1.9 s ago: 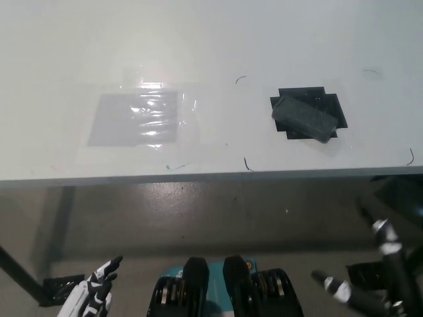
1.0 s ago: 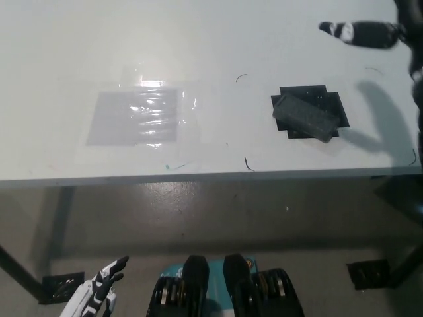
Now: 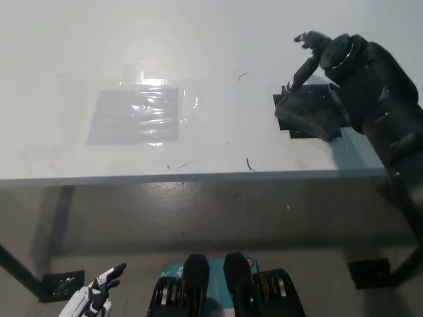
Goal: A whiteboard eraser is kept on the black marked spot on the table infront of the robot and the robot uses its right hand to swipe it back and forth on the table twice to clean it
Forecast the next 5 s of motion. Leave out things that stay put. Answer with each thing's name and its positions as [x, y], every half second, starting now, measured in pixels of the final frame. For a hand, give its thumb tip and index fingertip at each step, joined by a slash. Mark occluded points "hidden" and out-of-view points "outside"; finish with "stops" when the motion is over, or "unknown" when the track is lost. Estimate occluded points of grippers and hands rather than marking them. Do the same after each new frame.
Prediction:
dark grey whiteboard eraser: [306, 118] [306, 118] [306, 118] [306, 99] [307, 87] [301, 102] [297, 104] [207, 118] [130, 134] [245, 112] [348, 112]
left robot hand: [110, 301]/[126, 265] [109, 299]/[126, 264] [112, 297]/[127, 264] [115, 293]/[128, 262] [114, 289]/[128, 258] [113, 287]/[127, 255] [112, 287]/[126, 256] [112, 289]/[125, 258] [111, 291]/[124, 261] [113, 289]/[125, 258] [115, 295]/[125, 264]
right robot hand: [288, 89]/[295, 40] [289, 127]/[297, 77] [296, 130]/[313, 88] [298, 113]/[316, 84] [299, 102]/[316, 74] [293, 120]/[312, 89] [290, 123]/[309, 77] [201, 140]/[214, 96] [131, 157]/[135, 112] [241, 131]/[250, 90] [341, 130]/[358, 96]

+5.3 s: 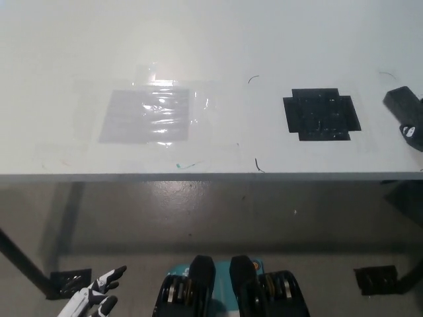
dark grey whiteboard eraser: [410, 112] [405, 111] [363, 107] [324, 105] [283, 105] [273, 106] [281, 107] stops
left robot hand: [116, 298]/[126, 267] [116, 299]/[126, 267] [116, 298]/[126, 267] [117, 298]/[126, 267] [117, 299]/[126, 268] [118, 299]/[126, 268] [118, 299]/[126, 268] [119, 299]/[126, 269] [119, 298]/[126, 269] [118, 297]/[127, 269] [115, 287]/[126, 262]
right robot hand: [402, 130]/[422, 99] [395, 127]/[418, 90] [354, 123]/[373, 94] [315, 123]/[334, 91] [277, 122]/[295, 91] [265, 124]/[284, 84] [285, 112]/[310, 61] [300, 121]/[334, 67] [297, 225]/[332, 168] [284, 301]/[308, 239] [267, 302]/[290, 242]

